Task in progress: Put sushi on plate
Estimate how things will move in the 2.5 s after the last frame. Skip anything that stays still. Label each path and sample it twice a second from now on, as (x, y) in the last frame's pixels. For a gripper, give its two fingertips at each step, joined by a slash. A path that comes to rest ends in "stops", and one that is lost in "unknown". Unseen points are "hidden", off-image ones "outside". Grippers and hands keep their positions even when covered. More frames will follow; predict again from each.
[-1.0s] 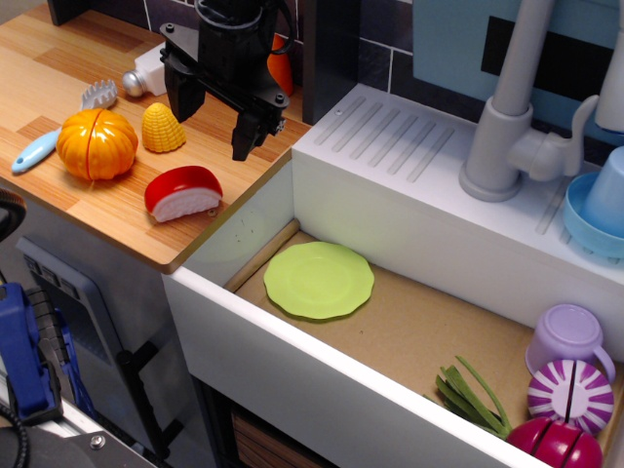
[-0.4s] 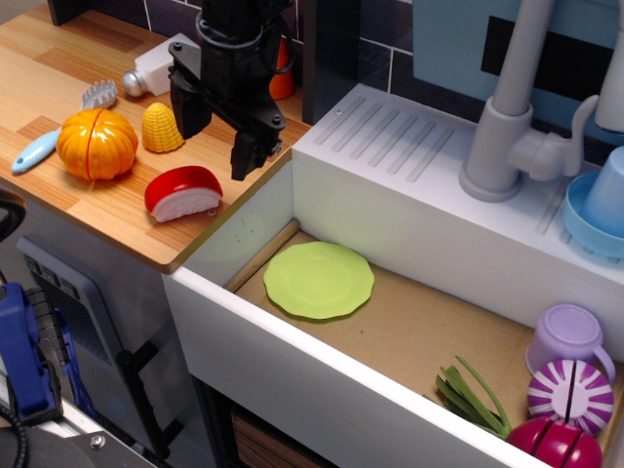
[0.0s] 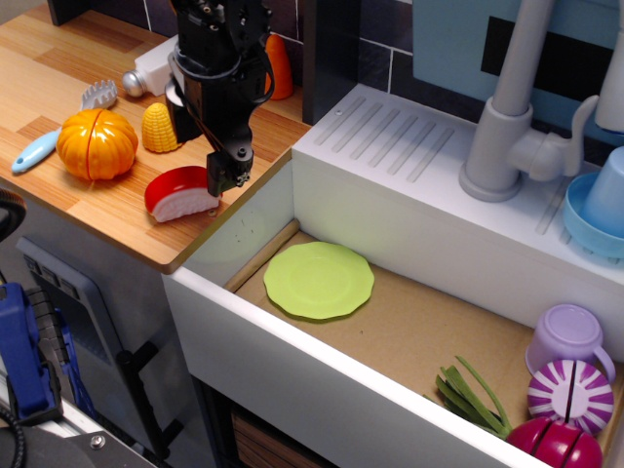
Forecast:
red and white sushi: (183, 194) (183, 194) (198, 198) (235, 207) (272, 216) (301, 223)
black robot gripper: (185, 140)/(215, 195) (173, 152)/(198, 204) (183, 168)/(209, 215) (222, 184)/(251, 226) (261, 201)/(292, 236) (292, 214)/(326, 245)

